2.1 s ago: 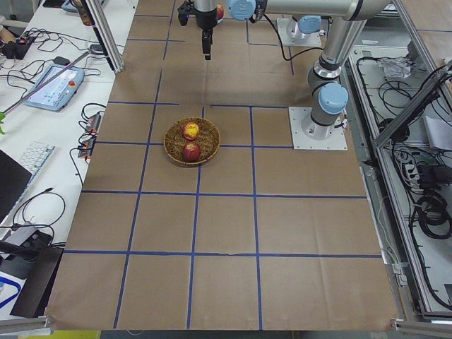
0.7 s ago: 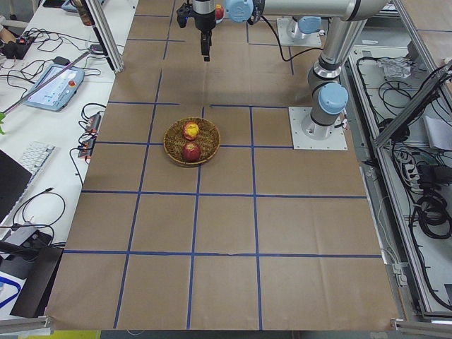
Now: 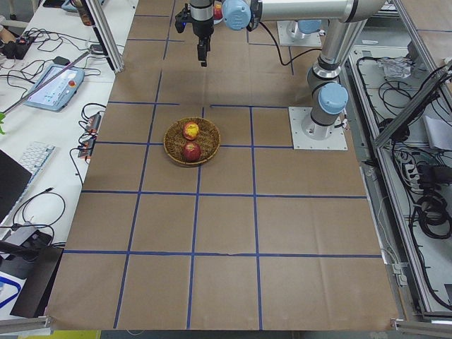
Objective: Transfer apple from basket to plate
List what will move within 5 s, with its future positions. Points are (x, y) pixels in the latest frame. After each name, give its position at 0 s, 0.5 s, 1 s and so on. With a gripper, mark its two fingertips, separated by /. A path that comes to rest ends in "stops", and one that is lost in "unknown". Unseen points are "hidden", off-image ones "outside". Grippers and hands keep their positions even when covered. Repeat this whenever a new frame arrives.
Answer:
red-yellow apple: (191, 131) (191, 131) (191, 131) (191, 131) (191, 131) (191, 131) (191, 125) (193, 97) (195, 70) (197, 63) (199, 65)
robot's left gripper: (201, 71)/(205, 57) (191, 94)/(196, 78) (175, 120)/(181, 104) (180, 131)/(186, 116) (188, 136)/(193, 121) (190, 139)/(195, 124) (190, 136)/(193, 126) (189, 102)/(191, 94) (197, 71)/(197, 64) (199, 68)/(199, 61) (201, 70)/(201, 64)

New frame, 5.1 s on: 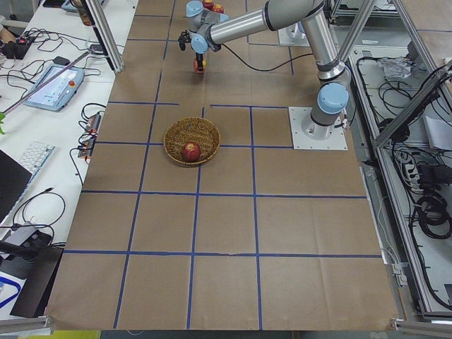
robot's left gripper: (202, 70)/(201, 63) (201, 68)/(200, 58) (202, 52)/(203, 40) (208, 51)/(211, 38) stops
robot's right gripper: outside outside outside outside (205, 17)/(207, 6) (198, 48)/(200, 37) (199, 60)/(200, 49) (199, 72)/(200, 61) (201, 76)/(201, 65) (200, 73)/(201, 63) (199, 71)/(200, 65)

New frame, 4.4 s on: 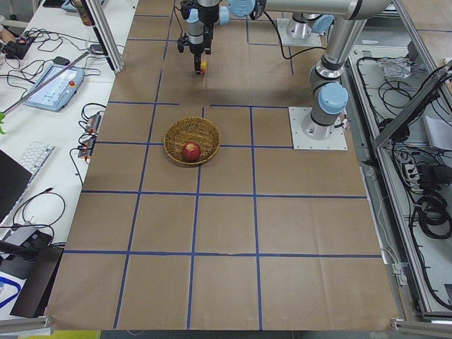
red-yellow apple: (200, 66) (199, 60) (199, 53) hidden hidden hidden hidden hidden hidden hidden hidden
robot's right gripper: (200, 74)/(201, 63) (199, 72)/(200, 65) (198, 58)/(198, 51) (198, 28)/(198, 22) (204, 7)/(203, 2) (208, 1)/outside (208, 4)/outside (210, 4)/outside (212, 6)/(210, 1) (210, 3)/outside outside

